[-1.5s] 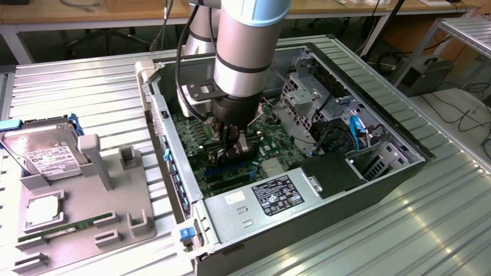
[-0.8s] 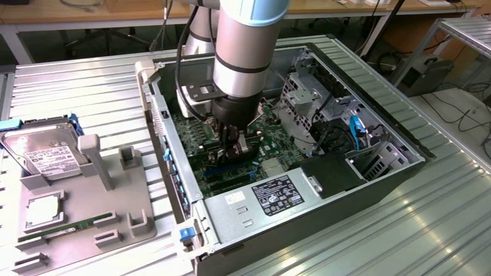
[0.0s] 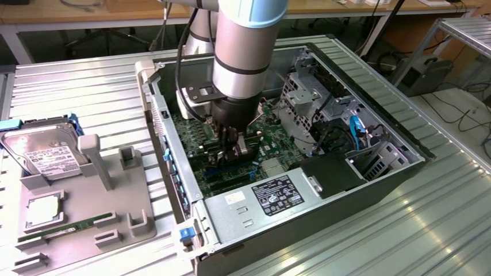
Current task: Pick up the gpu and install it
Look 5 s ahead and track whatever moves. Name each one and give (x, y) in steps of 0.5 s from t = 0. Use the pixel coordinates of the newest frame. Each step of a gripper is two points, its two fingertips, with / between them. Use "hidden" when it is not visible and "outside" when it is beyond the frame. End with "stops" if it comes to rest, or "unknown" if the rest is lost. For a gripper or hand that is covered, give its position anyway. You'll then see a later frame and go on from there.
black robot gripper: (226, 159)/(225, 154) (227, 162)/(225, 151) (227, 157)/(225, 146) (226, 154)/(224, 144) (225, 153)/(223, 144) (223, 151)/(222, 143) (221, 149)/(220, 143) (220, 148)/(219, 143) (219, 150)/(218, 145) stops

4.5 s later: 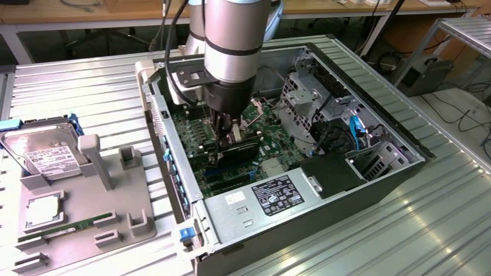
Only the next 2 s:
black robot gripper: (217, 152)/(216, 147) (217, 153)/(216, 149) (218, 148)/(217, 143) (219, 143)/(218, 137) (220, 138)/(219, 130)

